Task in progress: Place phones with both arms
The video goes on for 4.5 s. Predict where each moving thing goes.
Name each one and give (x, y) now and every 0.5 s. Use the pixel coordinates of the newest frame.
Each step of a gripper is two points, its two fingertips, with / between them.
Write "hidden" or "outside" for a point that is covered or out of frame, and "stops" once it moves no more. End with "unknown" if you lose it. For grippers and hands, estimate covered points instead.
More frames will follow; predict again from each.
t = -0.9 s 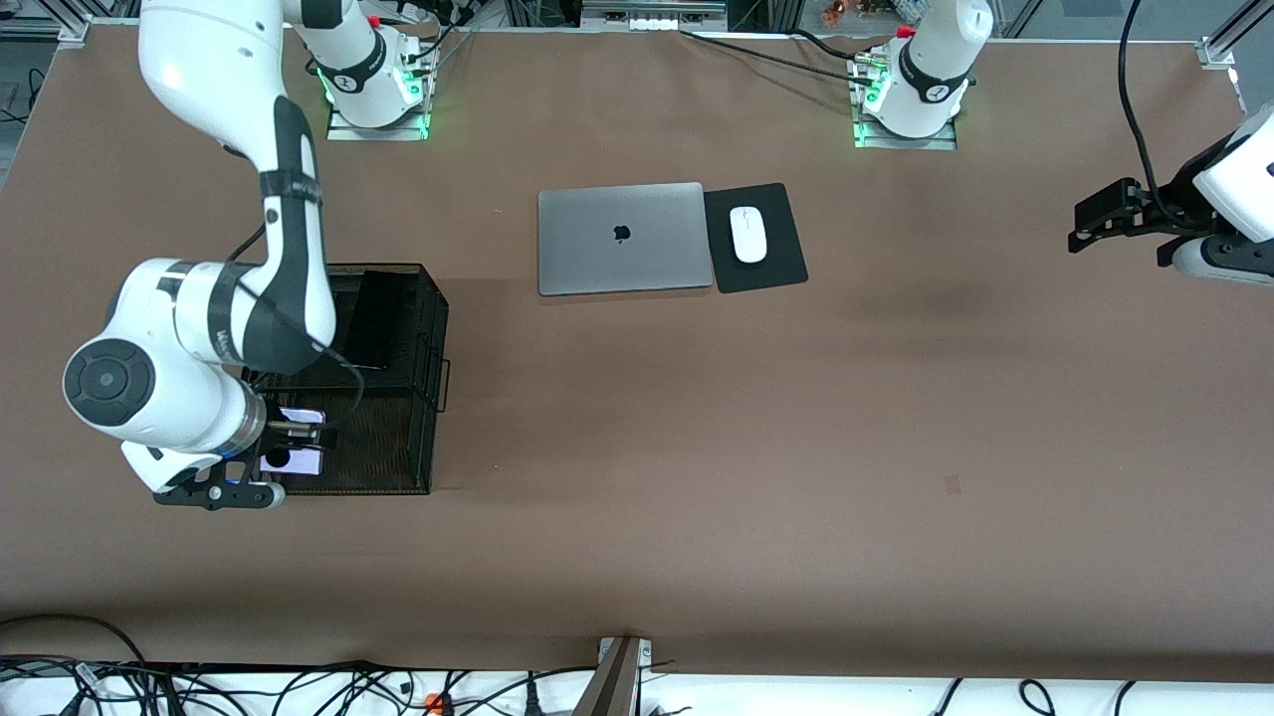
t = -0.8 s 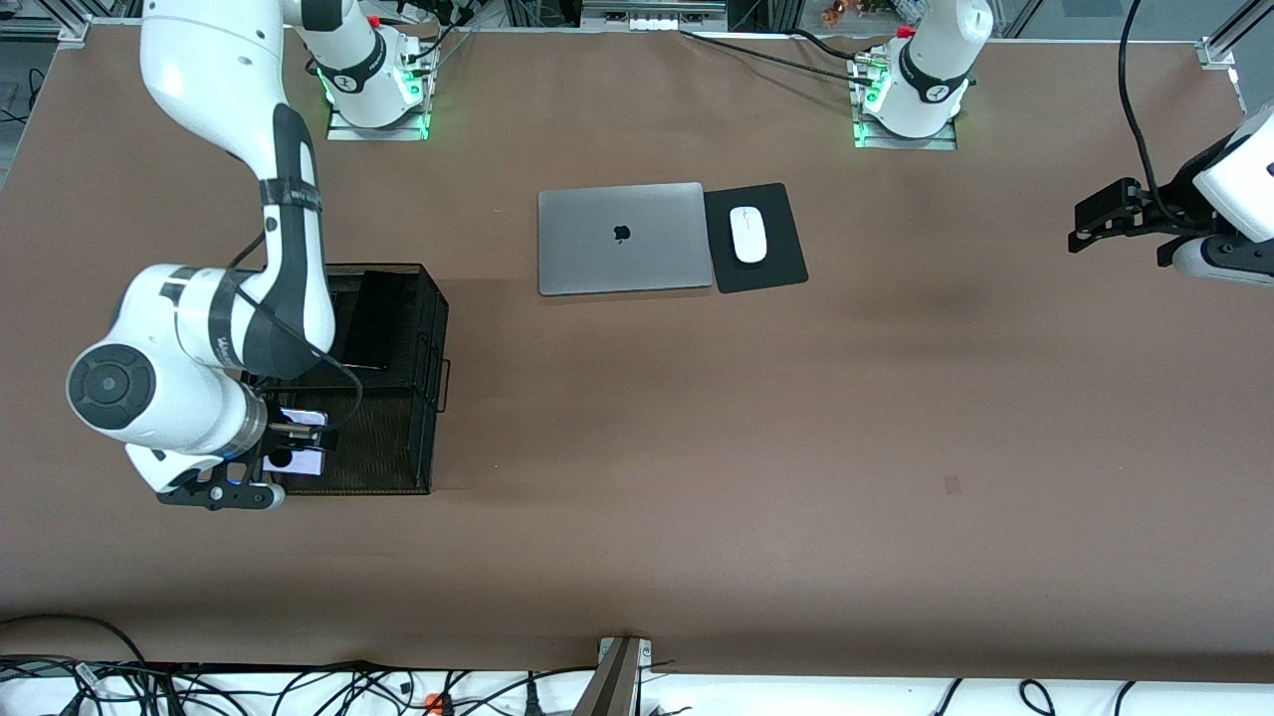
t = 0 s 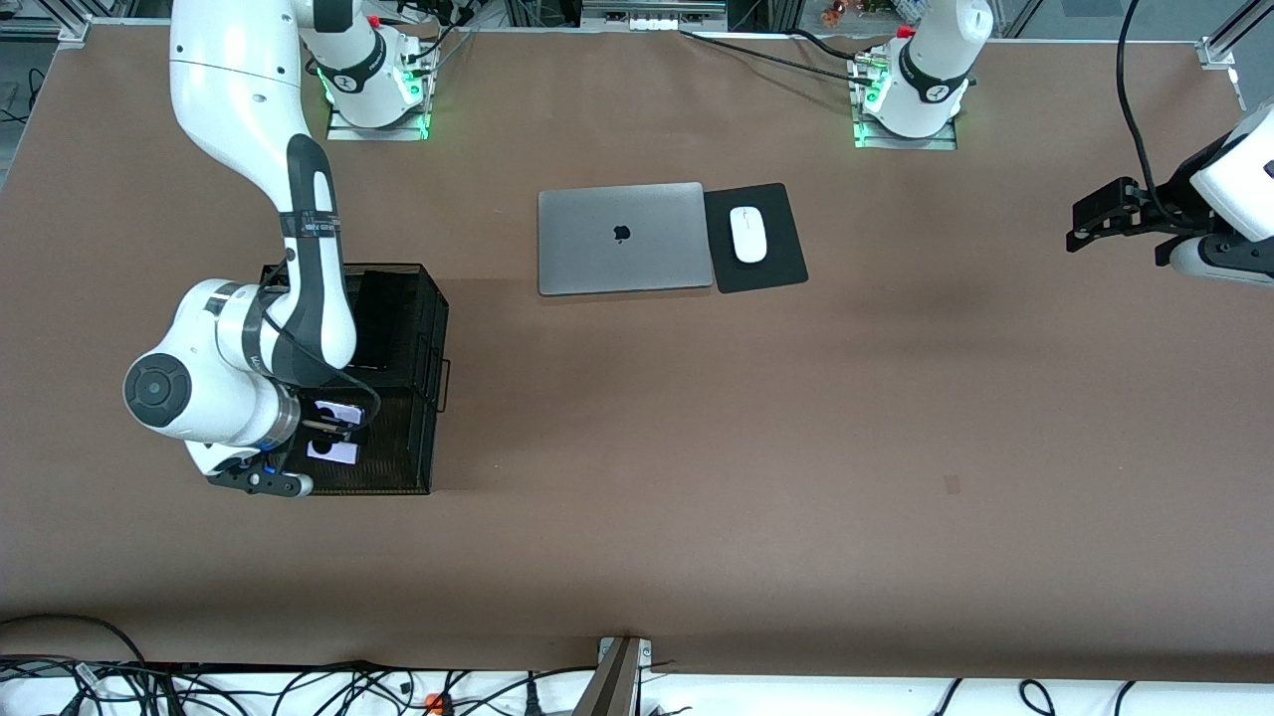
robot's right gripper: (315, 429)/(361, 437) (321, 425)/(368, 434) (303, 428)/(357, 438) (215, 372)/(272, 385) (151, 337)/(203, 353) (137, 337)/(202, 347) (112, 352)/(182, 359) (144, 338)/(215, 342) (160, 323)/(229, 332) unknown

